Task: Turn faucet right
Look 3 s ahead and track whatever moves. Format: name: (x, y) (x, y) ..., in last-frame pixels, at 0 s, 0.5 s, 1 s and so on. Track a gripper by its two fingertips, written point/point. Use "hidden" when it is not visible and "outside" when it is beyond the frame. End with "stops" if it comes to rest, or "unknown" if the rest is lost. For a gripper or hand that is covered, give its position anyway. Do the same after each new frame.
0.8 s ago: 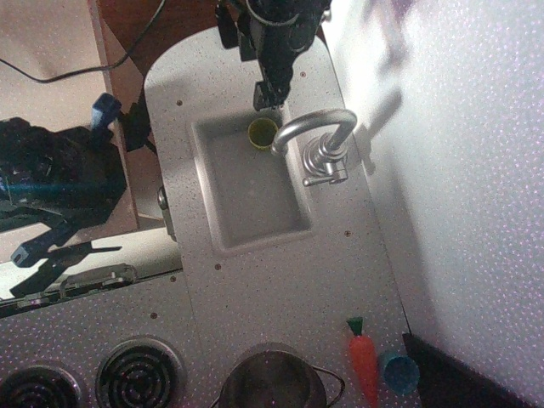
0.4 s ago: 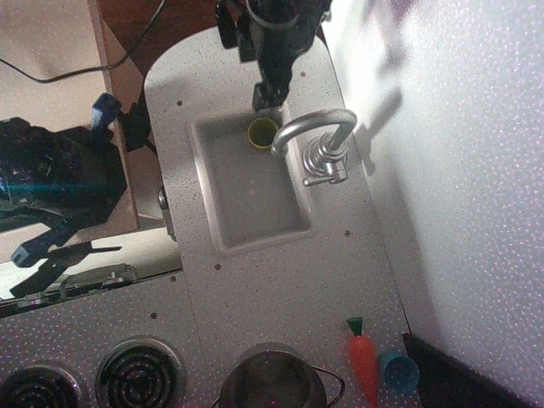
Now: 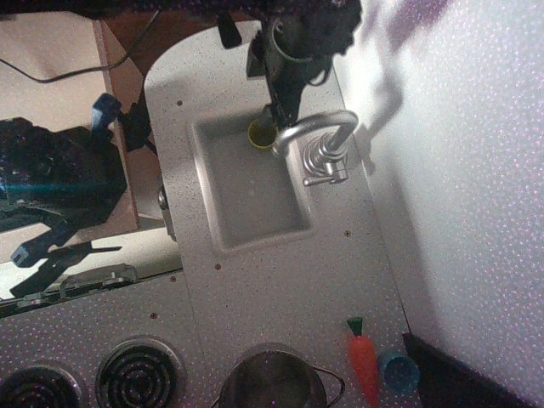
silver gooseneck faucet: (320, 143) (325, 150) (333, 154) (337, 157) stops
black robot gripper: (280, 129)/(291, 127) (296, 144)/(305, 143) (315, 158)/(326, 156) (361, 218)/(377, 218) outside outside outside

